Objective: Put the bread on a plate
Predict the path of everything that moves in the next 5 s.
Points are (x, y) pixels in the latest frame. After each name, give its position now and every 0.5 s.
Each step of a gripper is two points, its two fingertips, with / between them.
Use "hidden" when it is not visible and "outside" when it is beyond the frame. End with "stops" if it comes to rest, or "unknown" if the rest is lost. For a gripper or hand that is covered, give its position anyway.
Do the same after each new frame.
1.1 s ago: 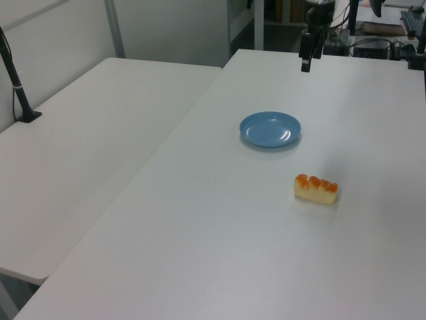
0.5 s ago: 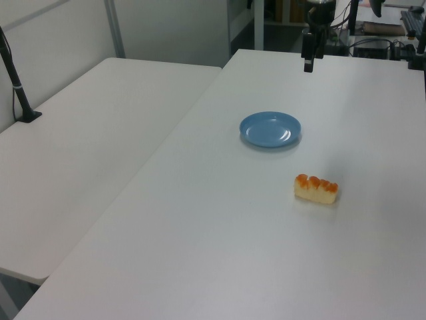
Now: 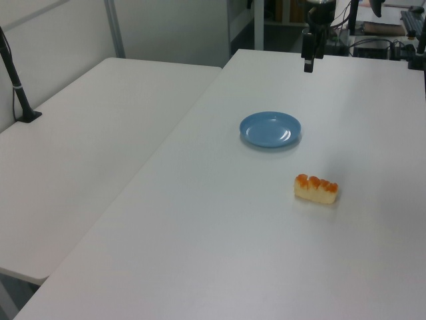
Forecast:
bread with orange top: (316, 189) (316, 189) (316, 189) (316, 189) (316, 190) (310, 182) (291, 142) (279, 113) (268, 125) (265, 127) (265, 127)
gripper: (318, 59)/(308, 72) (318, 83)/(310, 98) (320, 117)/(310, 136) (309, 150)/(298, 170) (314, 179)/(305, 200) (313, 189)/(310, 196) (287, 135)/(284, 141) (279, 114)/(274, 122) (267, 122)/(259, 133) (273, 103)/(260, 118) (305, 62)/(291, 75)

